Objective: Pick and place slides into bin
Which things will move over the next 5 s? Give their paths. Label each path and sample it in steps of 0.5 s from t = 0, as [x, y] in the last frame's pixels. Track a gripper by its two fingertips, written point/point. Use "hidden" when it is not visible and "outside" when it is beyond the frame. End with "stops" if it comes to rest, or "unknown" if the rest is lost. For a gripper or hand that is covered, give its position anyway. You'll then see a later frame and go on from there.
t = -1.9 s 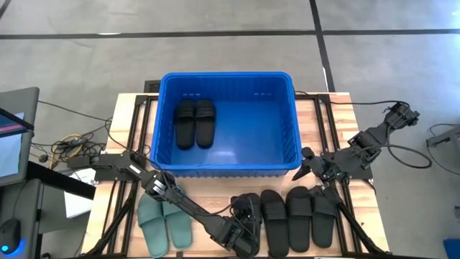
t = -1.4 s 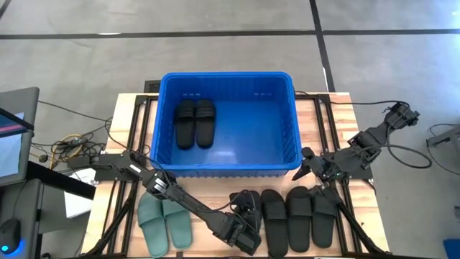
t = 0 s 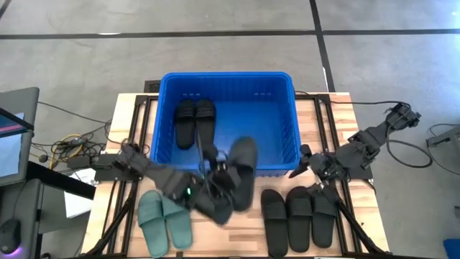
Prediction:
black slide: [241, 174] [223, 122] [233, 104] [235, 114] [230, 115] [227, 114] [227, 114] [226, 116] [225, 118] stops
robot's left gripper: [237, 153]/[237, 153] [222, 106]/[222, 106] [237, 99]/[237, 99] [239, 108]/[239, 108] [233, 110]/[233, 110] [228, 107]/[228, 107] [227, 105]/[227, 107] [224, 108]/[224, 114] [223, 111]/[224, 117] [222, 114]/[223, 122] [222, 108]/[225, 115]
robot's right gripper: [296, 192]/[288, 178] [283, 149]/[280, 133] [281, 142]/[279, 127] [288, 139]/[285, 123] [289, 139]/[287, 123] [289, 139]/[287, 123] [289, 139]/[286, 123] [288, 140]/[286, 124] [288, 140]/[286, 124] [287, 142]/[285, 126] [286, 144]/[284, 128]

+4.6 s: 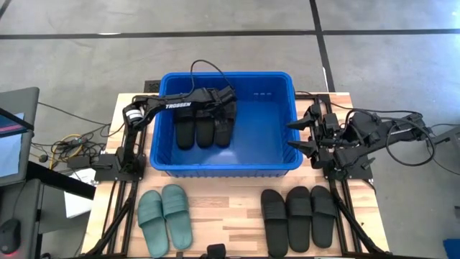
robot's left gripper: [223, 114]/[224, 122] [223, 107]/[226, 114] [222, 107]/[225, 114] [223, 113]/[225, 120] [225, 111]/[226, 119] [226, 110]/[228, 118] [241, 101]/[242, 111] [225, 109]/[225, 120] [221, 123]/[220, 135] [220, 144]/[221, 157] [210, 152]/[211, 166]
robot's right gripper: [287, 142]/[285, 126] [286, 144]/[284, 128] [286, 145]/[283, 129] [286, 145]/[284, 129] [286, 147]/[284, 131] [286, 150]/[283, 134] [287, 160]/[282, 145] [289, 172]/[284, 159] [291, 205]/[285, 191] [294, 236]/[291, 222] [282, 233]/[281, 221]

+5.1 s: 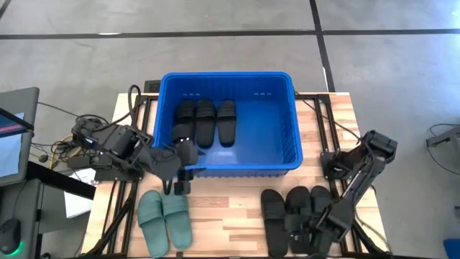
black slide: [275, 223] [275, 223] [274, 222] [273, 222] [272, 226] [263, 216] [248, 186] [245, 135] [246, 111] [251, 111] [253, 114]
robot's left gripper: [206, 155]/[207, 168] [195, 157]/[196, 171] [188, 153]/[190, 166] [188, 152]/[190, 166] [187, 149]/[189, 163] [182, 147]/[183, 160] [159, 144]/[160, 159] [155, 146]/[158, 159] [154, 139]/[159, 152] [155, 134]/[161, 146] [157, 126]/[164, 137]
robot's right gripper: [279, 228]/[280, 217] [275, 220]/[275, 209] [275, 214]/[276, 206] [275, 209]/[275, 209] [274, 210]/[274, 210] [267, 203]/[267, 203] [254, 165]/[254, 165] [250, 117]/[250, 117] [248, 99]/[248, 99] [250, 104]/[250, 104] [257, 105]/[257, 105]

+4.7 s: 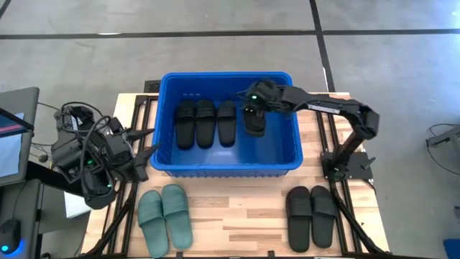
black slide: [254, 112] [253, 116] [250, 117] [249, 116] [249, 117] [248, 121] stops
robot's right gripper: [254, 103]/[254, 103] [255, 105]/[255, 105] [250, 108]/[250, 108] [248, 105]/[248, 105] [246, 107]/[246, 107] [247, 112]/[248, 108] [248, 113]/[249, 109] [249, 111]/[250, 111] [250, 113]/[250, 113] [249, 114]/[249, 114] [247, 113]/[247, 113]

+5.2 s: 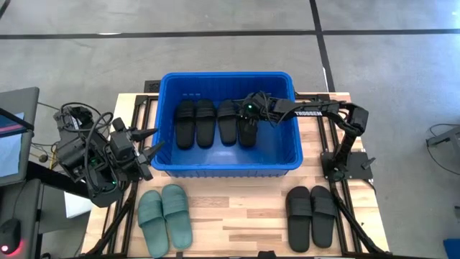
robot's left gripper: [160, 130]/[166, 140] [160, 130]/[166, 140] [160, 129]/[166, 140] [159, 129]/[166, 140] [160, 130]/[166, 141] [162, 136]/[168, 147] [164, 162]/[166, 174] [168, 183]/[172, 193] [162, 210]/[165, 220] [149, 217]/[152, 227] [148, 213]/[151, 222]
robot's right gripper: [246, 114]/[246, 113] [246, 114]/[247, 111] [247, 115]/[248, 111] [246, 119]/[249, 109] [249, 121]/[252, 109] [250, 144]/[251, 132] [248, 178]/[244, 164] [266, 193]/[259, 178] [273, 186]/[267, 169] [269, 183]/[263, 167] [262, 183]/[257, 167]

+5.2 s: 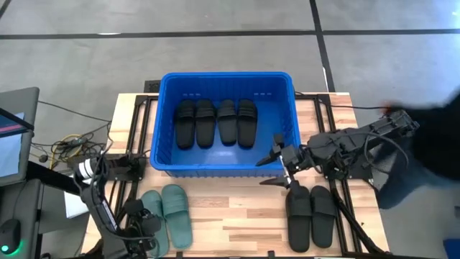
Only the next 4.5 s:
teal slide: [153, 223] [152, 222] [152, 228] [152, 233] [164, 241] [180, 235] [199, 207] [218, 178] [212, 145] [194, 115]
teal slide: [177, 216] [177, 216] [178, 216] [179, 216] [183, 218] stops
robot's left gripper: [148, 211]/[151, 220] [145, 204]/[149, 212] [145, 205]/[145, 205] [146, 215]/[146, 215] [156, 225]/[156, 225] [182, 215]/[182, 215] [203, 195]/[203, 195] [215, 160]/[215, 160] [216, 128]/[216, 128] [191, 100]/[191, 100]
robot's right gripper: [260, 183]/[255, 167] [259, 181]/[254, 165] [259, 180]/[254, 164] [258, 177]/[253, 162] [257, 177]/[253, 161] [258, 177]/[253, 162] [258, 179]/[254, 163] [259, 179]/[254, 163] [260, 182]/[254, 166] [256, 173]/[252, 157]

